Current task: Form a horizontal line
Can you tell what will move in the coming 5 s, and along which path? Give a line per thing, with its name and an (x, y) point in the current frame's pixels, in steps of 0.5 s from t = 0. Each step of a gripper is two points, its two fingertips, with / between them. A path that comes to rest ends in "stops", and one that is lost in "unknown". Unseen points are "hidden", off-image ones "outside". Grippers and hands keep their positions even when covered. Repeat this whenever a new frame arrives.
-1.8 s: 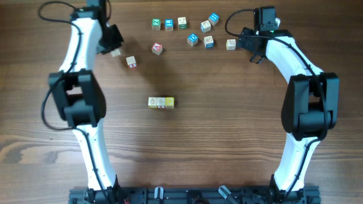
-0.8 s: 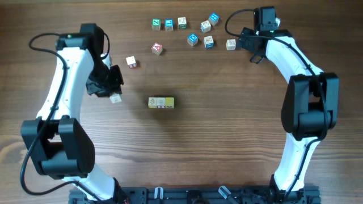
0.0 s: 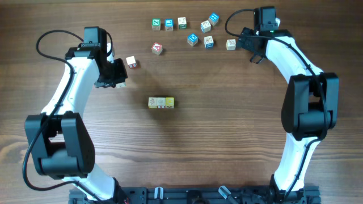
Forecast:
white letter block with green side: (120, 83) (121, 91) (123, 98) (130, 99) (131, 99) (131, 99) (135, 100) (139, 100) (142, 101) stops
robot's left gripper: (118, 80)/(123, 79) (119, 83)/(124, 81) (120, 95)/(126, 94) (128, 96)/(133, 95) (126, 96)/(139, 92) (122, 93)/(125, 91) (127, 100)/(129, 99) (132, 101)/(134, 100) (133, 98)/(134, 98) (135, 97)/(137, 97) (144, 91)/(145, 90)

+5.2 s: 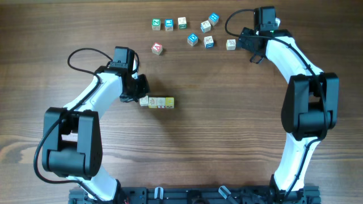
robot's left gripper: (144, 93)/(144, 93) (144, 94)/(144, 94) (145, 91)/(145, 91) (135, 97)/(135, 97) (137, 97)/(137, 97) (137, 97)/(137, 97) (139, 95)/(139, 95) (137, 100)/(137, 100) (139, 98)/(139, 98) (123, 100)/(124, 100) (94, 103)/(117, 90)

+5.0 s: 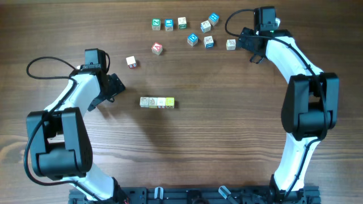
cream picture block: (231, 44) (231, 44) (231, 44) (231, 44) hidden (231, 44) (209, 75) (199, 83) (189, 89) stops
robot's right gripper: (244, 40)/(267, 50) (244, 40)/(267, 50) (244, 40)/(267, 50) (240, 34)/(252, 39) (224, 39)/(237, 38) (228, 39)/(233, 39) (201, 73)/(206, 72) (193, 80)/(199, 80) (186, 83)/(192, 82) (188, 85)/(195, 85) (184, 81)/(198, 81)

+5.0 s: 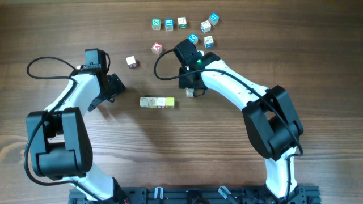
cream picture block: (190, 92) (189, 96) (188, 98) (188, 100) (188, 101) (188, 101) (188, 101) (185, 102) stops
robot's right gripper: (184, 81)/(198, 81) (189, 86)/(193, 87) (193, 82)/(194, 82) (190, 93)/(191, 93) (197, 89)/(199, 89) (196, 89)/(201, 89) (197, 94)/(199, 94) (191, 101)/(191, 101) (192, 99)/(193, 99) (190, 91)/(191, 91) (188, 88)/(190, 88)

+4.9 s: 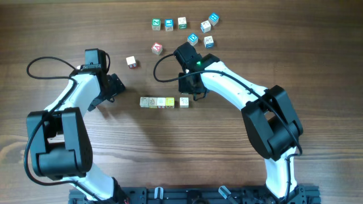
robot's right gripper: (189, 89)/(190, 89) (187, 85)/(189, 85) (188, 86)/(189, 86) (190, 89)/(191, 89) (190, 99)/(191, 99) (191, 102)/(191, 102) (186, 105)/(187, 105) (184, 104)/(184, 104) (190, 99)/(190, 99) (209, 79)/(209, 79) (237, 57)/(262, 64)

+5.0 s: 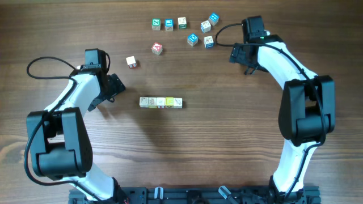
robot's left gripper: (94, 103)/(117, 90) (94, 103)/(117, 90) (94, 103)/(117, 90) (94, 103)/(117, 90) (94, 103)/(117, 89) (112, 82)/(139, 71) (110, 88)/(137, 77) (106, 99)/(132, 89) (87, 101)/(111, 90) (78, 108)/(102, 99) (78, 112)/(101, 101)

